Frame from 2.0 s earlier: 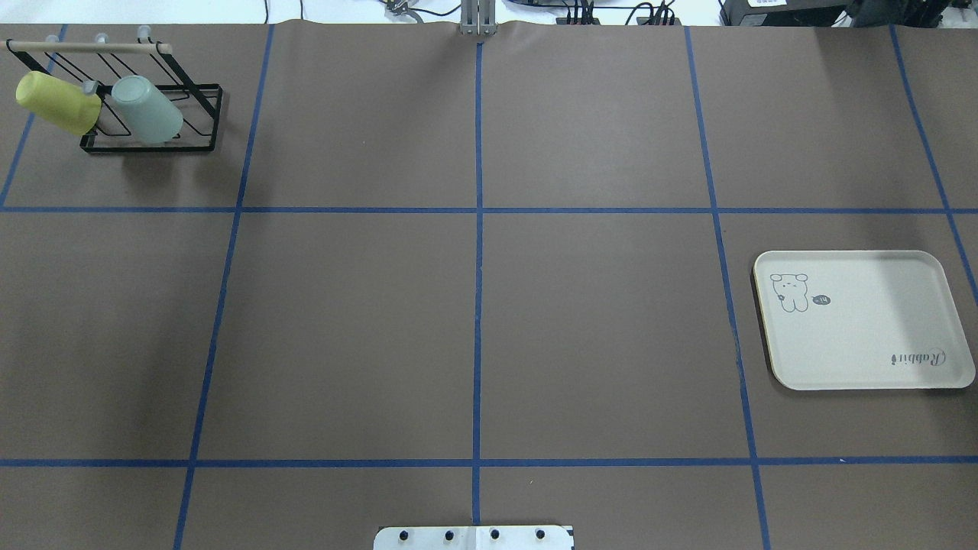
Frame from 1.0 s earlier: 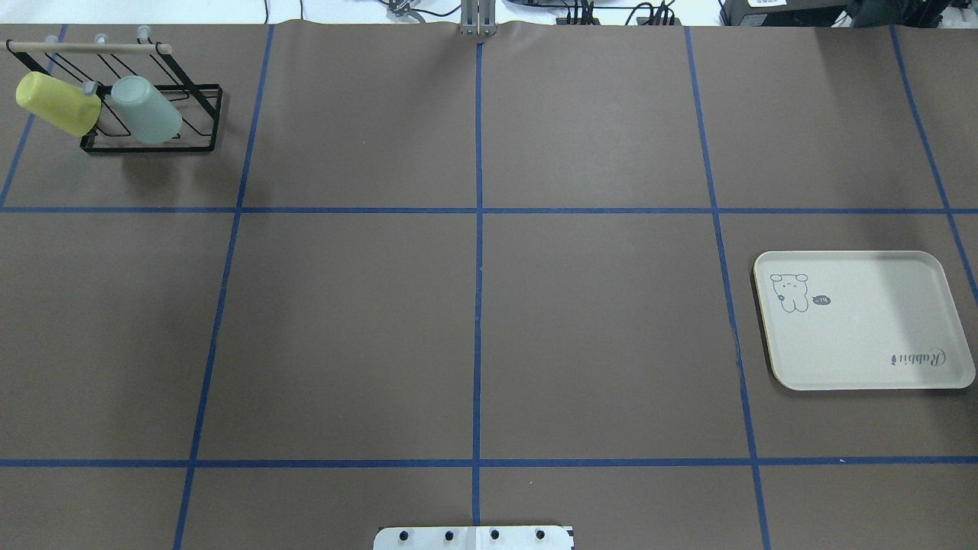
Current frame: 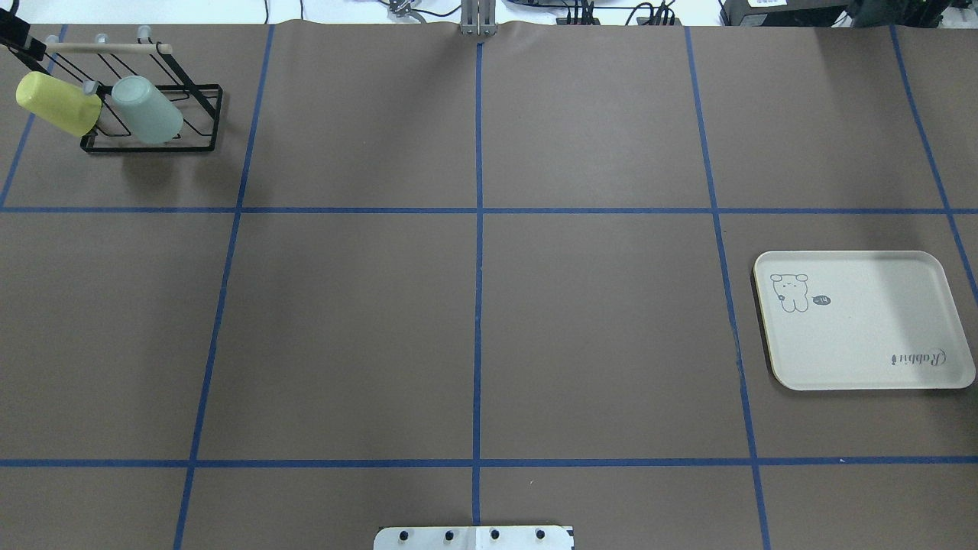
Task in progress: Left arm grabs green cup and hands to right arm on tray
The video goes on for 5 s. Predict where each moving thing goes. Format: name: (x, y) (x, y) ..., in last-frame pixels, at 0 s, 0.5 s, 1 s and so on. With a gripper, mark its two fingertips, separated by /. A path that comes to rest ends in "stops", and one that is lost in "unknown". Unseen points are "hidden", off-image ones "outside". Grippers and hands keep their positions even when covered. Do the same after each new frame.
pale green cup: (147, 108) (147, 108) (147, 108) (147, 108) (147, 108) (148, 109) (148, 109) (145, 106) (140, 102) (135, 98) (128, 87)
robot's left gripper: outside/(38, 54) (52, 63)/(117, 62) (82, 81)/(144, 75) (100, 99)/(161, 96) (109, 108)/(169, 107) (110, 110)/(170, 111) (112, 109)/(171, 109) (107, 99)/(167, 100) (110, 96)/(165, 97) (116, 89)/(158, 89) (94, 64)/(138, 64)

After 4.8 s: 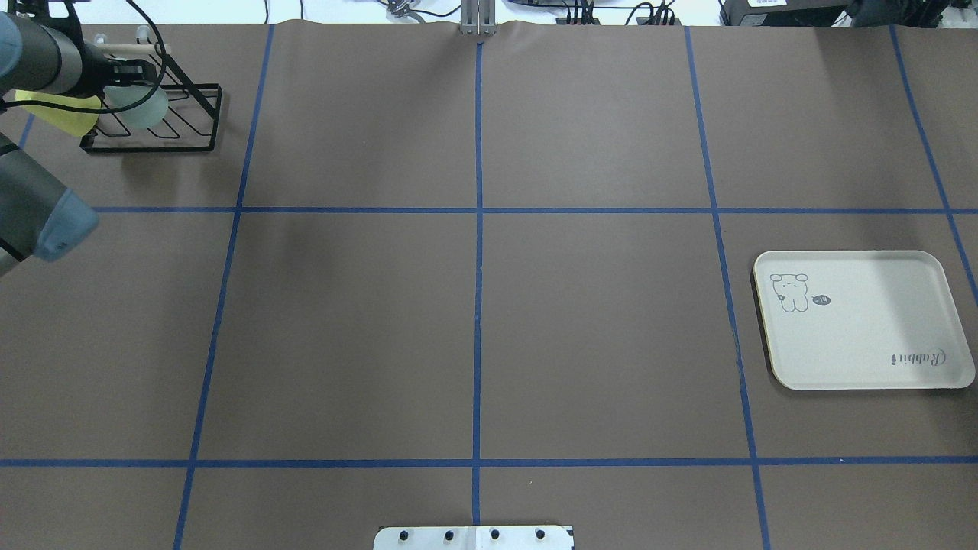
pale green cup: (131, 95) (122, 76) (106, 60) (100, 44) (103, 35) (160, 45) (250, 52) (339, 59) (400, 83) (439, 105) (448, 101)
robot's left gripper: (100, 73)/(144, 73) (91, 57)/(135, 56) (69, 37)/(115, 35) (47, 8)/(98, 3) (100, 29)/(146, 16) (184, 52)/(223, 29) (283, 83)/(312, 47) (329, 76)/(342, 21) (390, 116)/(400, 55) (419, 130)/(430, 67) (435, 126)/(444, 61)
robot's right gripper: outside outside outside outside (965, 140)/outside (810, 92)/(853, 106) (643, 75)/(670, 112) (588, 83)/(600, 132) (548, 97)/(559, 148) (534, 87)/(543, 142) (521, 74)/(523, 132)

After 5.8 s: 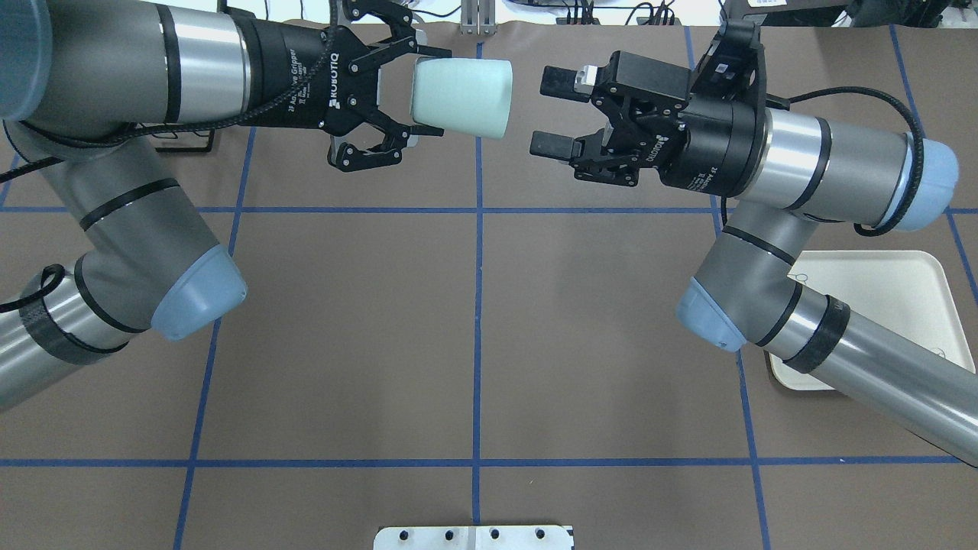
pale green cup: (462, 96) (471, 113) (481, 129) (490, 143) (496, 150) stops
robot's left gripper: (440, 126)/(447, 59) (443, 134)/(451, 67) (454, 154)/(464, 88) (466, 172)/(476, 107) (472, 178)/(483, 113) stops
robot's right gripper: (541, 84)/(532, 139) (546, 79)/(535, 135) (546, 79)/(536, 135) (546, 81)/(536, 136) (545, 84)/(535, 139) (540, 87)/(532, 140) (533, 91)/(527, 135) (530, 94)/(525, 131) (526, 98)/(523, 125) stops

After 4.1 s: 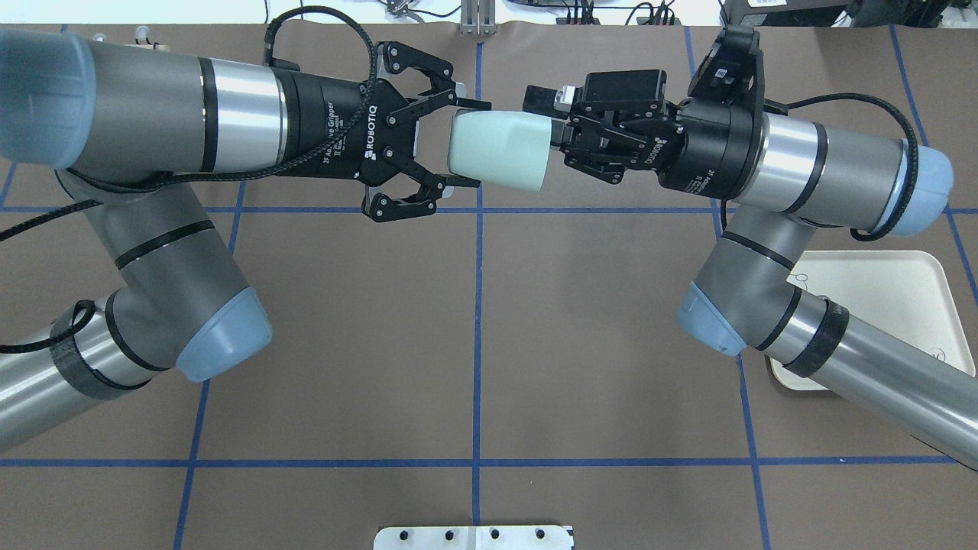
pale green cup: (500, 148) (500, 148) (500, 149) (500, 150) (499, 151) (499, 151) (500, 150) (502, 147) (511, 144) (584, 97) (666, 50)
robot's left gripper: (476, 177)/(486, 111) (476, 177)/(486, 111) (475, 177)/(485, 111) (475, 177)/(486, 112) (476, 178)/(486, 112) (475, 178)/(485, 113) (475, 178)/(485, 113) (463, 190)/(480, 100) (459, 191)/(478, 102) (456, 188)/(477, 101) (431, 178)/(462, 107)
robot's right gripper: (526, 99)/(522, 125) (526, 101)/(523, 124) (526, 105)/(523, 126) (526, 110)/(524, 128) (526, 113)/(525, 130) (525, 116)/(524, 127) (528, 122)/(528, 128) (528, 124)/(528, 126) (537, 124)/(537, 126) (604, 87)/(604, 88) (679, 33)/(680, 34)

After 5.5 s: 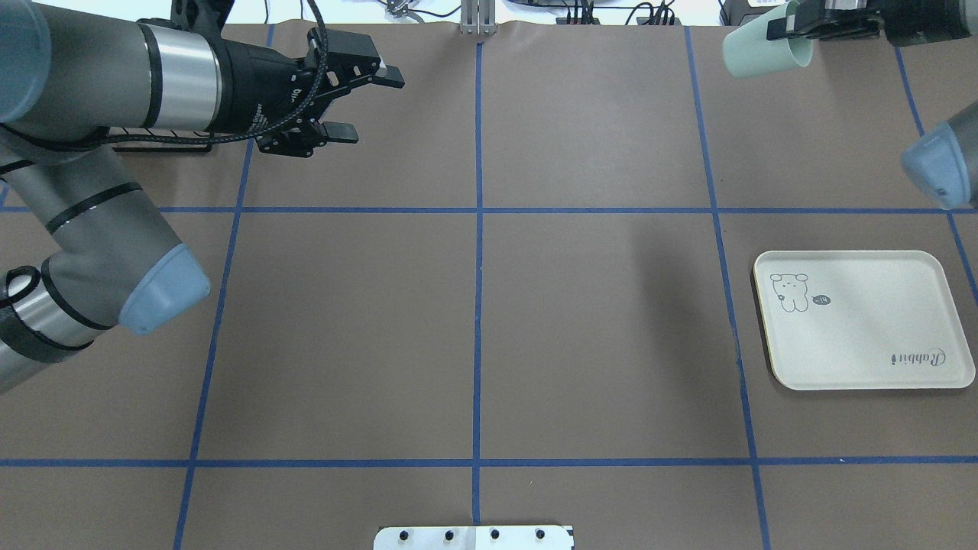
pale green cup: (767, 43) (828, 92) (870, 160) (894, 224) (896, 264) (884, 282) (872, 299) (866, 313) stops
robot's left gripper: (360, 133)/(401, 82) (242, 96)/(295, 69) (139, 107)/(198, 97) (55, 114)/(121, 119) (28, 115)/(96, 128) (24, 118)/(93, 131) (26, 118)/(94, 131) (26, 117)/(94, 131) (25, 116)/(94, 130) outside/(63, 143) outside/(15, 162)
robot's right gripper: (768, 33)/(769, 33) (825, 83)/(827, 83) (864, 151)/(866, 151) (873, 223)/(875, 222) (872, 276)/(874, 275) (855, 296)/(857, 296) (853, 301)/(855, 300) (835, 305)/(868, 291) (842, 281)/(901, 261) (879, 225)/(943, 211) (910, 192)/(976, 183)

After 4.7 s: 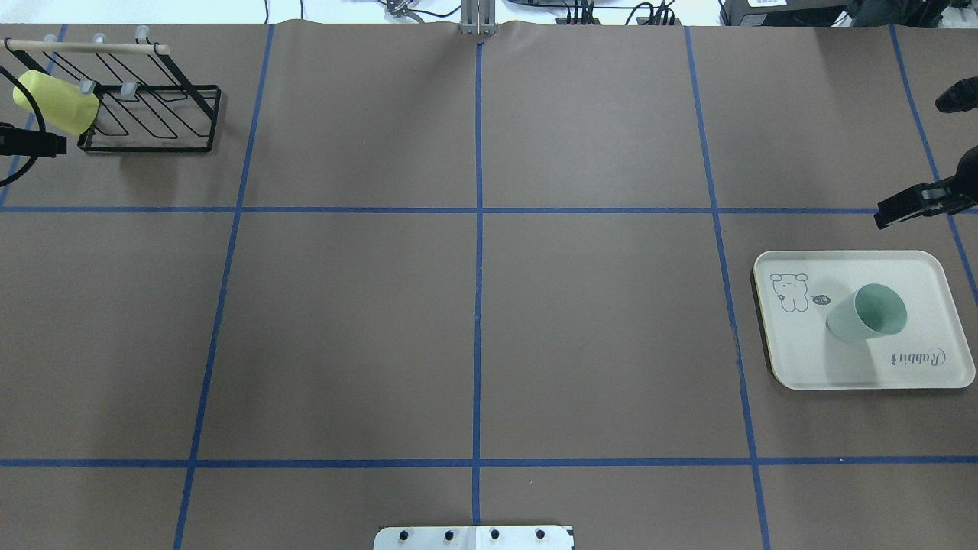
robot's left gripper: outside/(54, 149) outside outside outside outside outside stops
robot's right gripper: (885, 207)/(950, 194) (923, 188)/outside outside outside outside outside outside outside stops

